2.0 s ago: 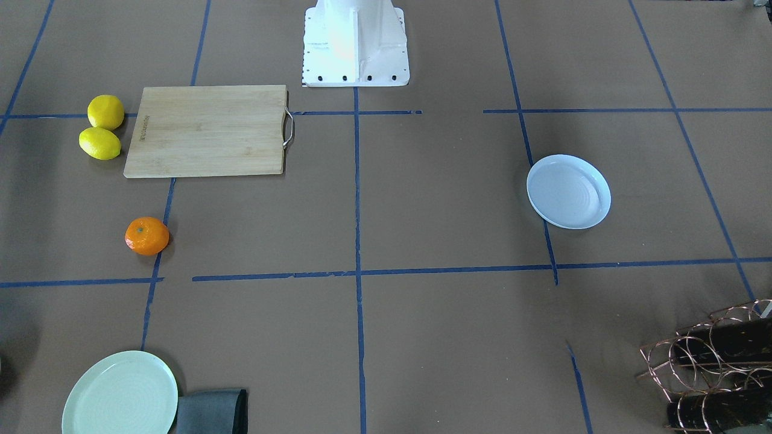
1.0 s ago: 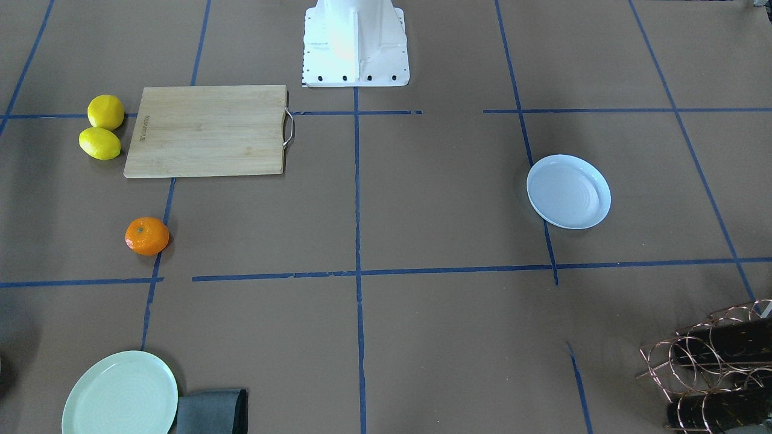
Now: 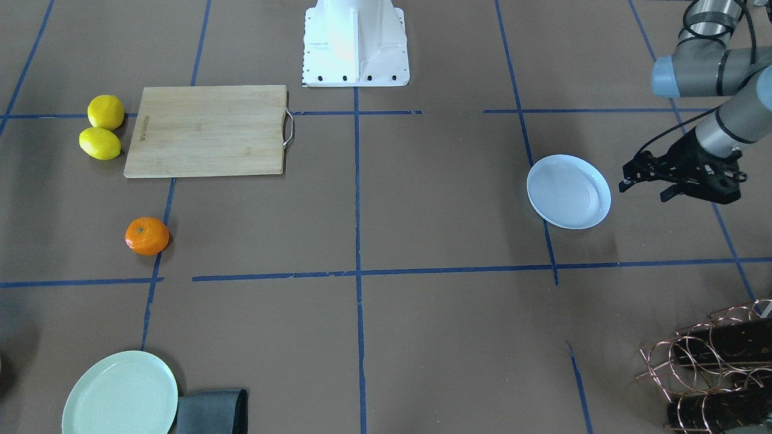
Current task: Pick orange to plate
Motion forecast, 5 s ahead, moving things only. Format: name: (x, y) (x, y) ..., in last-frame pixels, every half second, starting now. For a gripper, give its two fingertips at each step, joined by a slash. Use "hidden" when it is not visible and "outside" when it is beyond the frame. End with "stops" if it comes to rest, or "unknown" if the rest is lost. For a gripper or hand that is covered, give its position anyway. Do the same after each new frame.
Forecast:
light blue plate: (568, 192) (568, 192) (568, 192) (568, 192) (550, 192) (475, 195) (400, 198) (353, 200) stops
robot's left gripper: (659, 199)/(620, 190) (626, 201)/(590, 195) (617, 202)/(596, 199) (616, 201)/(595, 198) (601, 200)/(600, 199) (528, 189)/(527, 189) (414, 194)/(413, 194) (392, 196)/(391, 196) (392, 191)/(383, 191) (407, 189)/(384, 186) (408, 189)/(385, 186)
robot's right gripper: outside outside outside outside outside outside outside outside outside (54, 207)/(7, 215) (140, 231)/(96, 235)

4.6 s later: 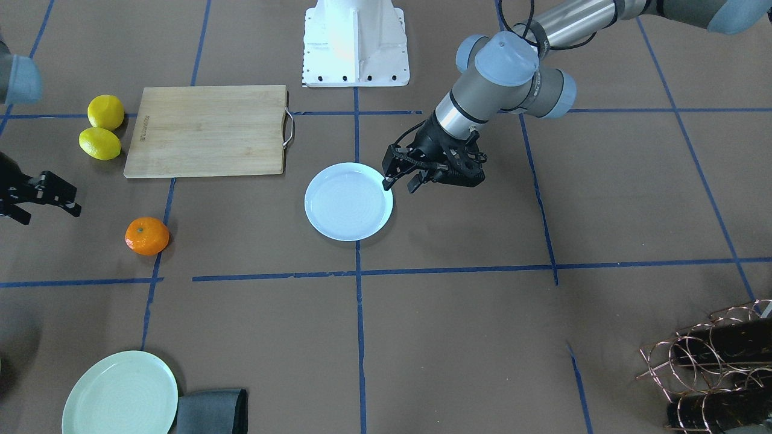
orange: (147, 236) (147, 236) (147, 236) (147, 236) (147, 236) (180, 228) (264, 209) (338, 200) (343, 199) stops
robot's left gripper: (408, 190)/(385, 187) (409, 189)/(385, 186) (410, 189)/(387, 186) (413, 188)/(390, 186) (414, 186)/(391, 183) (413, 183)/(390, 179) (430, 166)/(406, 160) (447, 167)/(422, 160) stops
robot's right gripper: (79, 212)/(33, 219) (147, 232)/(103, 235) (162, 230)/(119, 233) (175, 233)/(132, 236) (176, 238)/(133, 241) (182, 236)/(148, 238) (299, 210)/(267, 209) (359, 207)/(328, 206) (363, 208)/(333, 206) (365, 207)/(332, 205) (358, 191)/(320, 191)

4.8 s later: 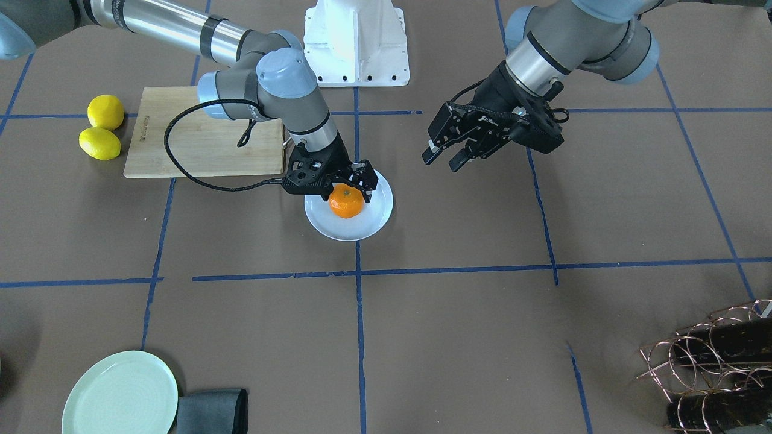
robot's left gripper: (450, 168)/(425, 161) (452, 170)/(428, 164) (488, 187)/(462, 180) (617, 215)/(589, 205) outside/(748, 185) outside outside outside outside outside outside
robot's right gripper: (369, 202)/(330, 200) (320, 174)/(282, 175) (174, 179)/(137, 177) (10, 198)/outside outside outside outside outside outside outside outside

